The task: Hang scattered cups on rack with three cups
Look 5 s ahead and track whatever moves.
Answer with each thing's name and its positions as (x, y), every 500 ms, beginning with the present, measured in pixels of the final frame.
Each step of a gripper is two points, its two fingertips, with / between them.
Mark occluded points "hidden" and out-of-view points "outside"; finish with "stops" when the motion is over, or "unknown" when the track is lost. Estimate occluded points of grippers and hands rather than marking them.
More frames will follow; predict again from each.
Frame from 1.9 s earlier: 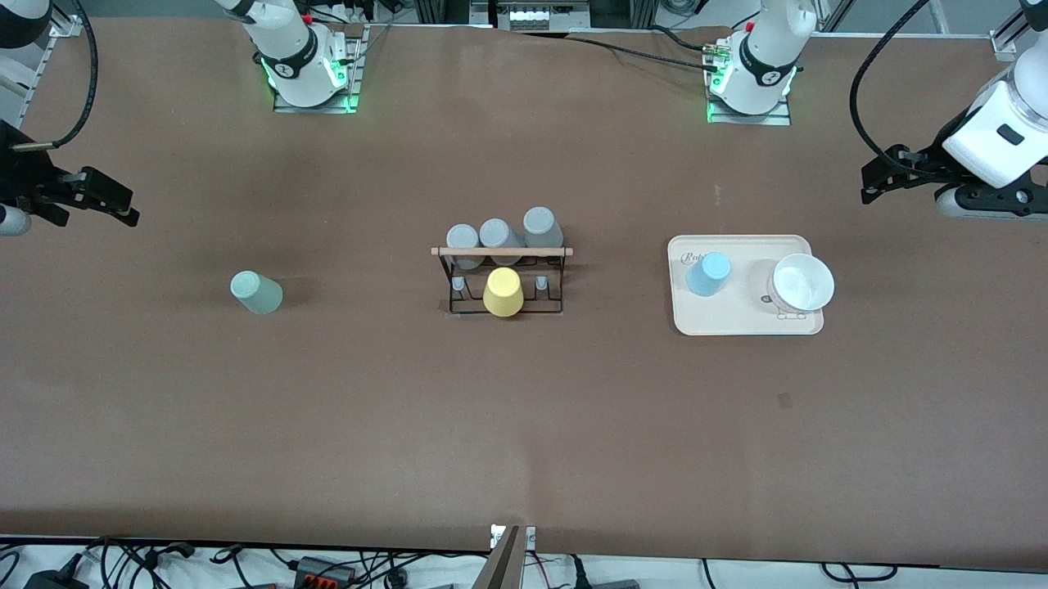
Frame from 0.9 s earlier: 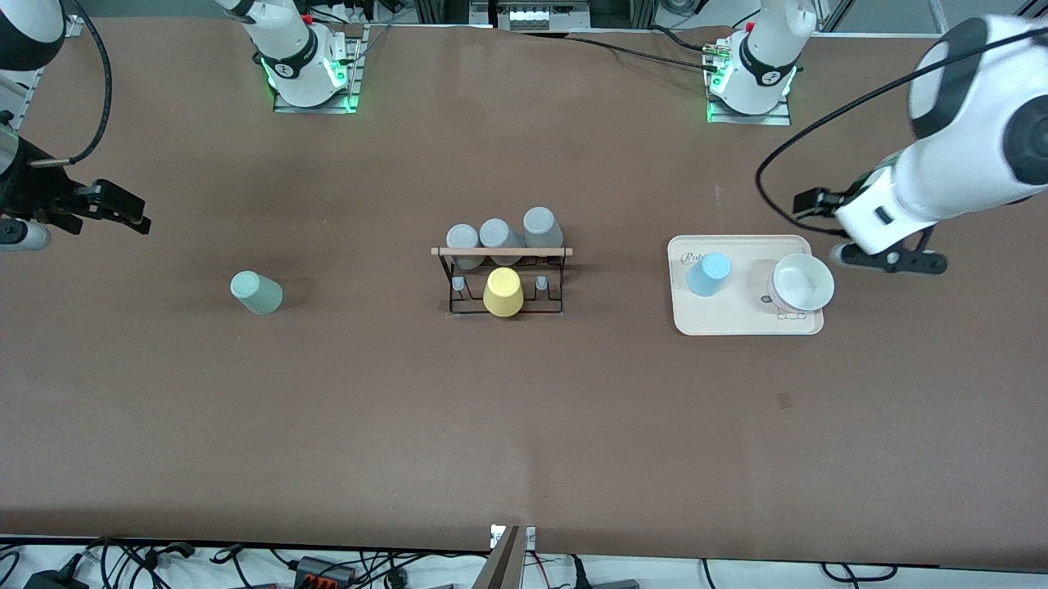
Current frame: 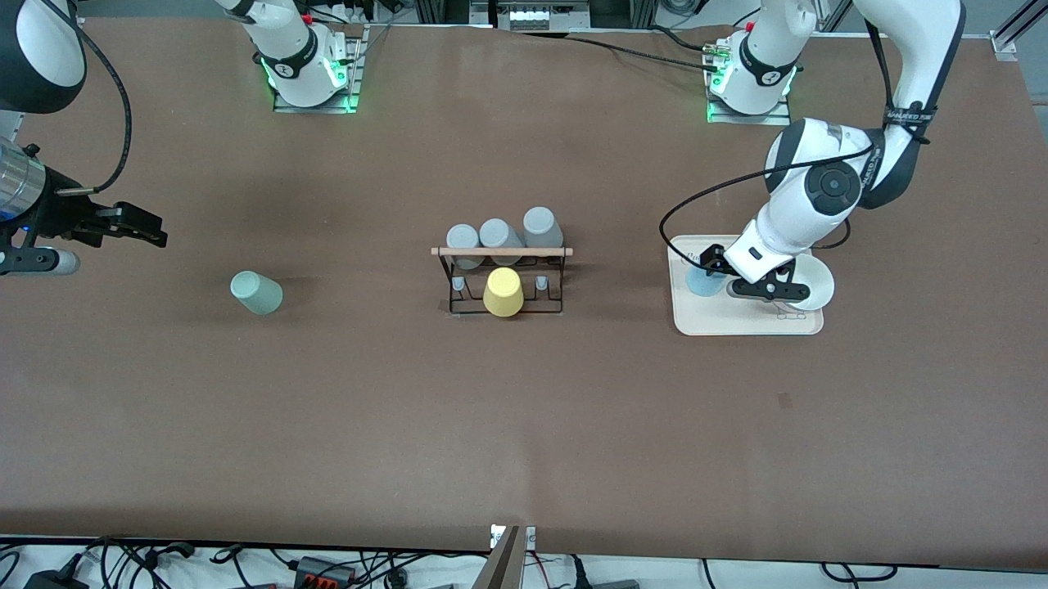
light blue cup: (707, 273) (707, 275) (706, 276) (713, 283) (648, 295) (570, 295) (547, 287) stops
mint green cup: (255, 293) (255, 293) (255, 293) (255, 293) (255, 293) (255, 293) (255, 293) (255, 293) (254, 296) (244, 302) (290, 302)
robot's left gripper: (709, 272)/(755, 276) (697, 271)/(739, 275) (696, 273)/(725, 276) (705, 276)/(738, 280) (648, 291)/(686, 296) (543, 284)/(578, 283) (527, 275)/(563, 274) (530, 281)/(565, 279) (525, 279)/(563, 277) (527, 284)/(578, 283) (666, 275)/(727, 278)
robot's right gripper: (102, 241)/(161, 241) (116, 252)/(173, 252) (144, 268)/(198, 267) (175, 272)/(225, 271) (198, 292)/(245, 291) (218, 293)/(262, 292) (225, 288)/(268, 287) (229, 289)/(268, 288) (234, 290)/(263, 289) (216, 298)/(249, 296) (260, 297)/(293, 299)

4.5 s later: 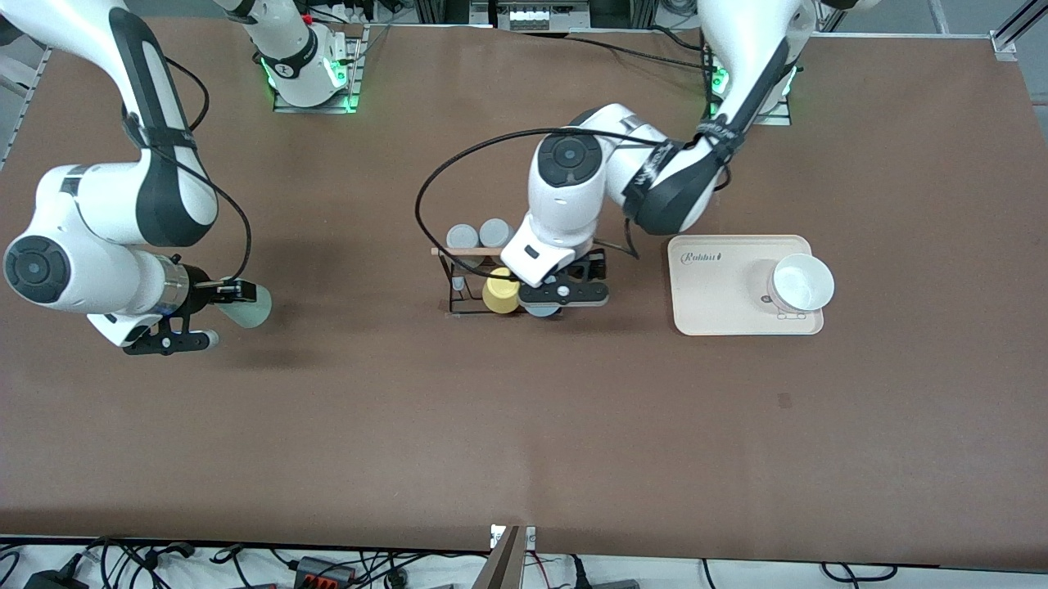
mint green cup: (244, 303) (292, 302) (356, 296) (406, 293) (449, 289) (461, 285) stops
robot's left gripper: (530, 284)/(581, 283) (675, 274)/(736, 276) (845, 246)/(913, 248) (873, 216)/(940, 222) (871, 215)/(938, 222) (874, 215)/(941, 223) (875, 216)/(943, 223) (876, 215)/(944, 223) (879, 209)/(947, 216) (884, 208)/(952, 215) (889, 206)/(957, 212)
robot's right gripper: (217, 298)/(250, 296) (262, 297)/(296, 299) (341, 280)/(374, 288) (396, 277)/(427, 290) (431, 273)/(461, 289) (441, 270)/(469, 287) (441, 273)/(468, 289) (437, 272)/(470, 294) (403, 281)/(441, 311) (315, 287)/(358, 318) (215, 289)/(271, 307)

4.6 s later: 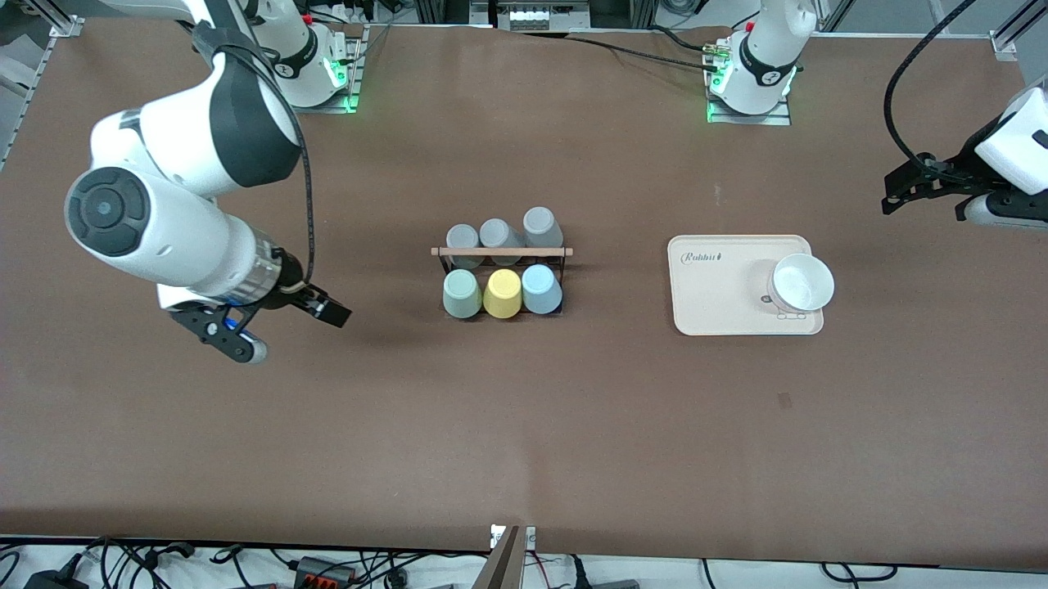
robot's right gripper: (298, 286)/(343, 315) (187, 290)/(245, 305) (53, 268)/(118, 273) (39, 254)/(109, 256) (70, 219)/(135, 221) (73, 218)/(137, 219) (68, 218)/(131, 220) (65, 219)/(127, 221) (72, 218)/(136, 219) stops

